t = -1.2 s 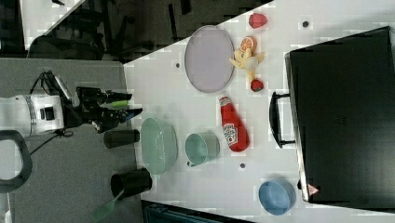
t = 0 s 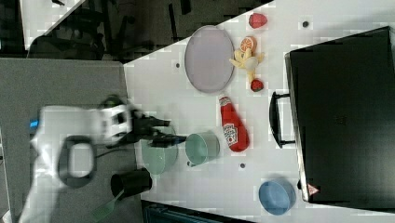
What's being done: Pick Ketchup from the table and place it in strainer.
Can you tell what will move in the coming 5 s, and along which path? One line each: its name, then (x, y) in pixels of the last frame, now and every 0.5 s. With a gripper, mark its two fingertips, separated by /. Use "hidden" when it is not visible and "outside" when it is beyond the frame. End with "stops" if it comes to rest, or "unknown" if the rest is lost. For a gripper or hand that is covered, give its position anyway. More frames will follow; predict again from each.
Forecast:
red ketchup bottle: (234, 126) (234, 126) (234, 126) (234, 126) (234, 125) (217, 126) (190, 130) (158, 136) (138, 141) (133, 145) (145, 148)
black two-finger gripper: (170, 123)/(186, 139) (206, 129)/(213, 130) (220, 127)/(227, 128) (233, 125)/(239, 126) (237, 128)/(244, 129) (222, 132)/(229, 133) (195, 136)/(201, 138) (162, 144)/(169, 144) (142, 149)/(148, 150) (137, 153)/(143, 154) (146, 155)/(151, 155)

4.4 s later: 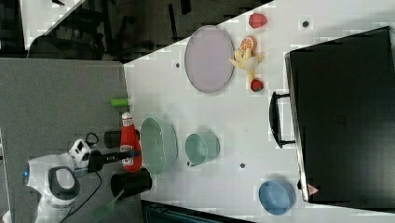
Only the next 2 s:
red ketchup bottle: (130, 145) (143, 148) (155, 151) (158, 152) (159, 152)
black two-finger gripper: (135, 153)/(141, 153) (144, 155)/(150, 155) (153, 157)/(158, 157) (134, 147)/(140, 153) (106, 133)/(114, 147)

